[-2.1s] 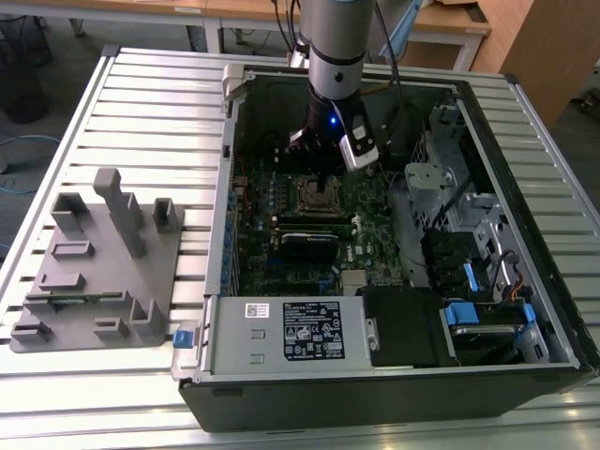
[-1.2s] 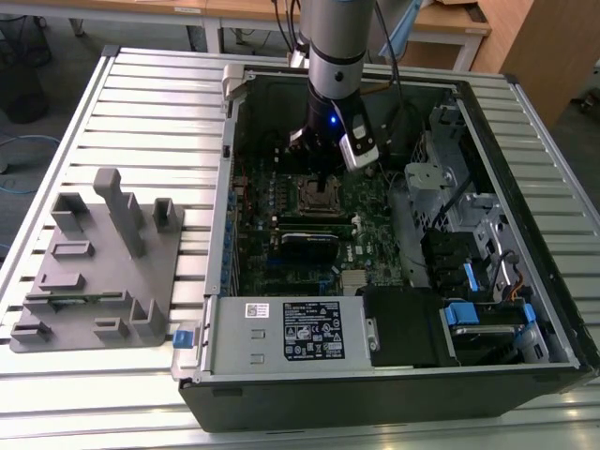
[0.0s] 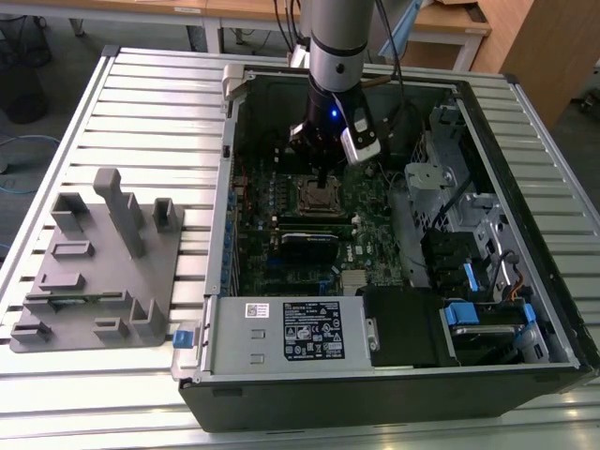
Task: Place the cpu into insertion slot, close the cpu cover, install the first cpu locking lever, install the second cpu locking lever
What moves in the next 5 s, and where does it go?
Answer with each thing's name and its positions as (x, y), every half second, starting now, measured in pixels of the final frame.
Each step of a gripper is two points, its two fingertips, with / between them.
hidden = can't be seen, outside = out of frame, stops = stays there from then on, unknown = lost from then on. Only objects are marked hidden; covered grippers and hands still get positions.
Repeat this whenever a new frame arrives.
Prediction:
black robot gripper: (320, 188)/(324, 188) (320, 188)/(324, 188) (320, 189)/(324, 189) (320, 189)/(324, 189) (320, 190)/(324, 190) (320, 192)/(325, 192) (320, 193)/(325, 193) (321, 195)/(325, 195) (321, 199)/(325, 199) stops

